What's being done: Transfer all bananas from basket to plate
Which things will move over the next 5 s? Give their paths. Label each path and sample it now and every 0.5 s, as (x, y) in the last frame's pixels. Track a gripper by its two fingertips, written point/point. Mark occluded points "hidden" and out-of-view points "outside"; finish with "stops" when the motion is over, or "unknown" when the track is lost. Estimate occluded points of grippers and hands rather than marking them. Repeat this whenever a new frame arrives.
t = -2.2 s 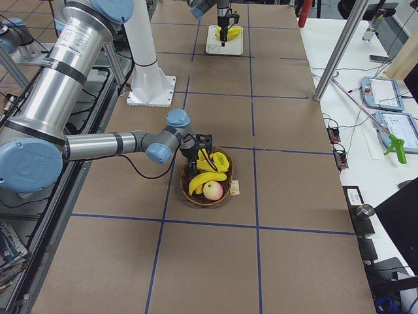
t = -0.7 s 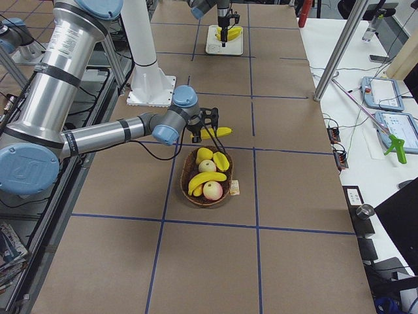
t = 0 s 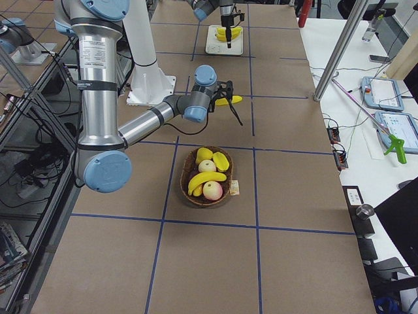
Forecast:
yellow banana: (227, 101) (224, 83) (222, 73) (221, 69) (221, 67) (221, 64) (221, 63) (222, 62) (223, 61) (224, 52) (226, 41)
robot's left gripper: (228, 47)/(228, 50) (228, 51)/(230, 51) (223, 56)/(225, 56) (222, 62)/(225, 62) (220, 65)/(223, 65) (220, 67)/(222, 68) (220, 68)/(222, 68) (221, 67)/(222, 67) (224, 65)/(225, 65) (223, 61)/(225, 62) (224, 48)/(226, 50)
robot's right gripper: (213, 102)/(213, 109) (211, 83)/(211, 90) (209, 72)/(209, 79) (209, 67)/(208, 73) (209, 65)/(209, 71) (209, 64)/(209, 70) (209, 63)/(209, 70) (209, 59)/(209, 72) (210, 58)/(209, 74) (207, 61)/(205, 75) (210, 67)/(207, 80)

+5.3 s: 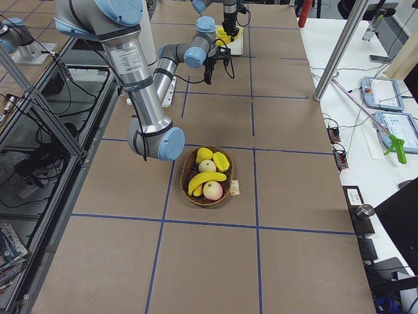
robot's left gripper: (229, 39)/(232, 41) (232, 33)/(236, 34) (234, 38)/(237, 39) (233, 38)/(236, 39) (232, 35)/(239, 38) (230, 34)/(239, 37) (223, 43)/(229, 46) (220, 55)/(224, 58) stops
robot's right gripper: (212, 71)/(210, 85) (213, 74)/(211, 87) (213, 74)/(211, 87) (213, 73)/(210, 86) (213, 75)/(211, 88) (210, 86)/(210, 100) (206, 108)/(210, 121) (202, 127)/(209, 139) (200, 144)/(209, 157) (199, 166)/(209, 178) (195, 174)/(206, 184)

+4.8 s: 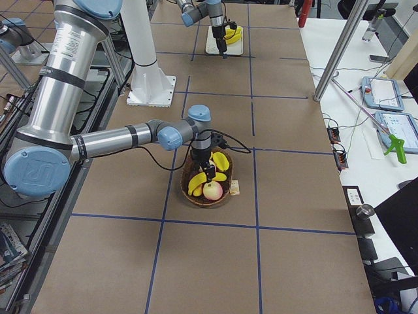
curved yellow banana: (206, 179) (207, 175) (208, 171) (209, 167) (217, 147) (225, 125) (228, 102) (227, 87) (227, 79) (225, 73) (225, 70)
robot's left gripper: (221, 57)/(224, 60) (221, 58)/(224, 61) (221, 58)/(224, 61) (220, 59)/(223, 62) (220, 59)/(223, 62) (220, 59)/(223, 62) (220, 59)/(223, 61) (222, 58)/(225, 60) (223, 59)/(228, 59) (225, 65)/(231, 64) (226, 69)/(232, 69)
robot's right gripper: (197, 172)/(208, 183) (194, 177)/(205, 186) (196, 181)/(202, 186) (198, 169)/(204, 174) (204, 147)/(209, 153) (216, 123)/(219, 130) (219, 96)/(221, 103) (218, 83)/(219, 90) (215, 73)/(216, 81) (213, 68)/(213, 75) (212, 64)/(213, 72)

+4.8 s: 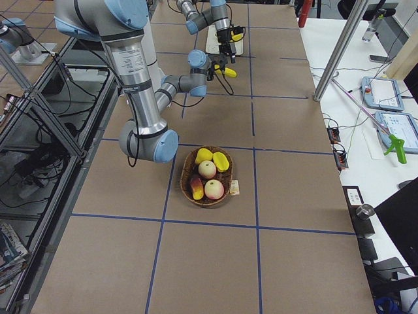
curved yellow banana: (225, 71) (225, 69) (225, 68) (225, 67) (225, 67) (225, 67) (225, 67) (225, 65) (227, 59) (228, 54) (229, 46)
robot's left gripper: (225, 67)/(232, 66) (225, 71)/(231, 71) (224, 71)/(230, 72) (224, 72)/(228, 73) (225, 73)/(228, 73) (225, 73)/(228, 73) (226, 73)/(228, 73) (226, 73)/(228, 73) (229, 71)/(231, 72) (231, 63)/(233, 66) (233, 51)/(235, 54)
robot's right gripper: (212, 66)/(213, 73) (213, 63)/(213, 71) (212, 63)/(213, 71) (212, 63)/(213, 70) (212, 62)/(213, 70) (212, 61)/(213, 71) (211, 58)/(213, 74) (211, 61)/(212, 77) (210, 64)/(210, 80) (216, 76)/(215, 90) (221, 88)/(221, 101)

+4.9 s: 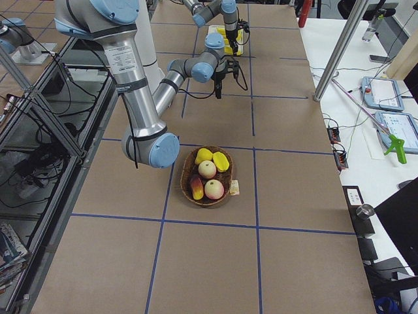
curved yellow banana: (229, 49) (229, 37) (228, 33) stops
robot's left gripper: (232, 53)/(234, 57) (236, 43)/(237, 47) (235, 37)/(238, 41) (235, 37)/(238, 40) (234, 41)/(237, 45) (234, 40)/(239, 46) (235, 27)/(238, 36) (236, 14)/(235, 22) outside/(233, 6) outside outside
robot's right gripper: (220, 85)/(219, 99) (225, 98)/(228, 111) (227, 114)/(233, 128) (226, 121)/(233, 136) (226, 122)/(233, 136) (226, 122)/(233, 136) (226, 122)/(233, 137) (227, 129)/(234, 144) (225, 147)/(234, 163) (217, 176)/(228, 195) (201, 196)/(208, 218)

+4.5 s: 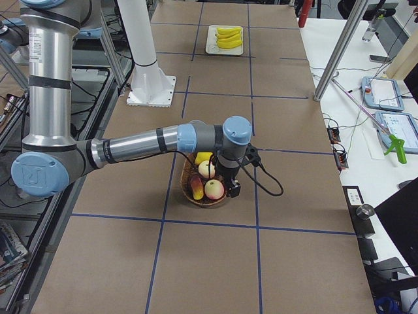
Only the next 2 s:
robot's right gripper: (218, 175)/(229, 194) (202, 196)/(209, 218) (204, 198)/(208, 220) stops

